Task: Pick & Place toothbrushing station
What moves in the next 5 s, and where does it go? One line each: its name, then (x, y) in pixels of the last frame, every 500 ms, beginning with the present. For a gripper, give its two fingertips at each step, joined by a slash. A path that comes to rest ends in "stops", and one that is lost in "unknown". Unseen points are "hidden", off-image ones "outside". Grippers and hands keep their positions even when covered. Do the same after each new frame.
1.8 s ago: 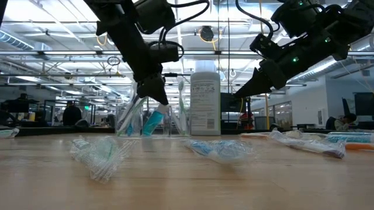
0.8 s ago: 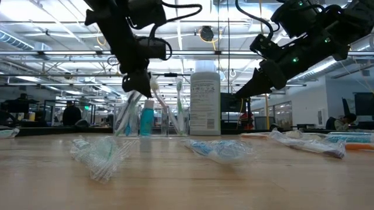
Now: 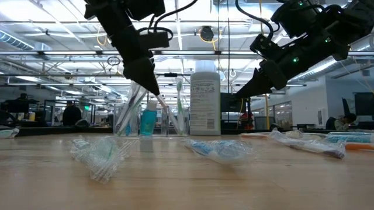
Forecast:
small blue mouthwash bottle: (148, 118) (151, 119) (151, 120) (149, 120) (148, 119) (147, 119) (144, 119) (140, 118) stops
robot's left gripper: (158, 88)/(159, 93) (158, 89)/(159, 93) (164, 100)/(166, 106) (157, 99)/(158, 105) (160, 98)/(163, 103) (154, 97)/(157, 103) (148, 95)/(150, 102) (140, 89)/(143, 95) (136, 61)/(141, 63) (132, 45)/(137, 47) (137, 53)/(142, 53)
robot's right gripper: (234, 97)/(235, 96) (234, 97)/(235, 96) (234, 97)/(235, 96) (235, 97)/(235, 96) (235, 97)/(236, 96) (235, 97)/(235, 96) (235, 97)/(235, 96) (234, 96)/(235, 95) (233, 95)/(234, 94) (248, 74)/(248, 77) (276, 113)/(278, 110)

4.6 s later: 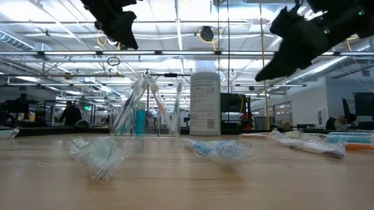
wrapped orange toothbrush: (268, 135) (268, 135) (268, 135) (263, 135) (239, 112) (194, 77) (171, 79) (179, 87) (183, 92) (181, 98) (178, 101)
robot's left gripper: (133, 47)/(138, 48) (138, 53)/(142, 53) (138, 53)/(142, 53) (139, 54)/(143, 53) (133, 58)/(137, 58) (120, 62)/(123, 63) stops
robot's right gripper: (258, 77)/(256, 79) (281, 122)/(284, 119) (285, 133)/(289, 133) (288, 136)/(289, 137) (270, 114)/(270, 114) (224, 45)/(224, 45) (191, 53)/(191, 53) (198, 69)/(198, 69) (203, 74)/(203, 74) (200, 79)/(200, 79) (194, 74)/(191, 70)

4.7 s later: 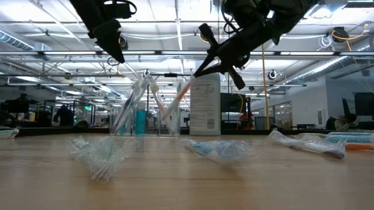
robot's left gripper: (122, 61)/(125, 62) (122, 61)/(125, 62) (122, 61)/(125, 62) (125, 59)/(129, 60) (128, 58)/(131, 58) (128, 58)/(131, 59) (135, 54)/(137, 51) (113, 74)/(113, 69) (37, 112)/(47, 114) (22, 119)/(37, 121) outside/(5, 129)
robot's right gripper: (194, 75)/(194, 75) (193, 75)/(190, 68) (188, 53)/(189, 48) (201, 88)/(202, 88) (192, 85)/(192, 85) (201, 86)/(201, 86) (259, 102)/(259, 102) (251, 93)/(251, 93) (250, 93)/(250, 93) (241, 85)/(241, 85) (241, 85)/(241, 85)

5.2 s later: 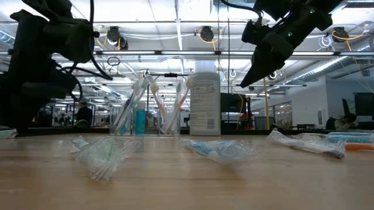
robot's left gripper: (6, 125)/(14, 130) (19, 122)/(23, 127) (17, 124)/(23, 126) (20, 125)/(28, 127) (18, 124)/(27, 127) (9, 128)/(11, 132) (10, 122)/(10, 128) (7, 115)/(7, 120) (4, 116)/(4, 118) outside outside
robot's right gripper: (241, 85)/(241, 85) (233, 77)/(232, 77) stops

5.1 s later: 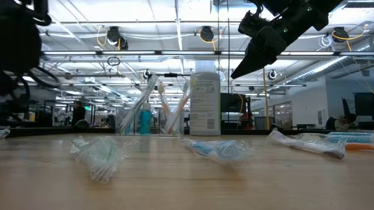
wrapped green toothbrush: (1, 133) (5, 133) (21, 135) (30, 135) (30, 135) (30, 135) (29, 135) (75, 100) (129, 55) (165, 13) (175, 16)
robot's left gripper: outside outside outside (25, 111)/(26, 112) (39, 111)/(31, 116) (45, 118)/(34, 123) (37, 137)/(23, 142) (59, 130)/(57, 131) (133, 52)/(132, 53) (170, 19)/(169, 20) (185, 29)/(184, 31)
robot's right gripper: (232, 76)/(232, 76) (230, 74)/(230, 74) (228, 72)/(228, 72) (228, 72)/(228, 72) (228, 72)/(228, 72) (228, 72)/(228, 72) (228, 72)/(228, 72) (215, 51)/(215, 51) (215, 55)/(215, 56) (197, 46)/(196, 56) (195, 7)/(189, 28)

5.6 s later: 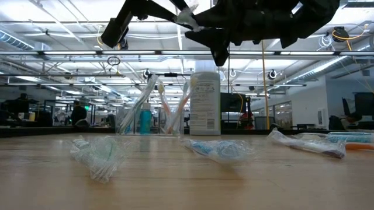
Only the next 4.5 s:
wrapped green toothbrush: (188, 19) (188, 37) (187, 55) (186, 72) (186, 36) (178, 92) (179, 101) (169, 101) (163, 101) (163, 101)
robot's left gripper: (195, 22)/(194, 25) (198, 22)/(192, 32) (195, 13)/(189, 28) (175, 48)/(178, 53) outside outside (133, 11)/(137, 9) (135, 12)/(138, 9) (142, 30)/(142, 27) (112, 120)/(98, 119)
robot's right gripper: (187, 20)/(185, 32) (187, 24)/(187, 26) (189, 42)/(189, 44) (186, 49)/(186, 49) (189, 21)/(190, 21) (179, 69)/(180, 69) (182, 85)/(184, 85) (182, 82)/(187, 82) (200, 70)/(204, 71) (223, 88)/(223, 86)

